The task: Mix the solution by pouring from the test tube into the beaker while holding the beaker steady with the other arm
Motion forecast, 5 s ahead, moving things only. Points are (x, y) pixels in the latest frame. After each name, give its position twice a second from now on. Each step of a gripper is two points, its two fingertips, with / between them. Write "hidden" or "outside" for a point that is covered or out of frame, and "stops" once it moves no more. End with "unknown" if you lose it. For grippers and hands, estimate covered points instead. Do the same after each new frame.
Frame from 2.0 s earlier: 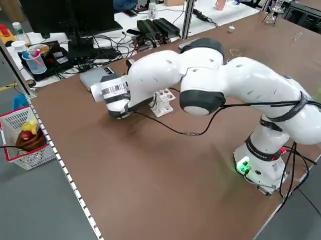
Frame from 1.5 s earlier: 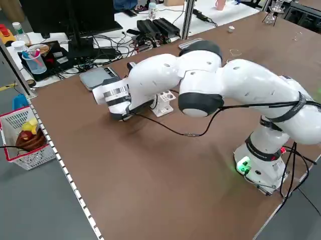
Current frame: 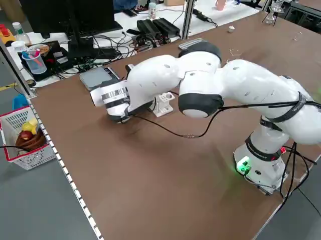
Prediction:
robot gripper: (162, 82)/(159, 79) (163, 83)/(158, 77) (164, 84)/(157, 76) (165, 81)/(156, 72) (164, 73)/(156, 64) (164, 65)/(155, 56) (169, 55)/(161, 46) (175, 44)/(167, 37) (186, 38)/(178, 31) (192, 31)/(184, 24) (194, 23)/(185, 16)

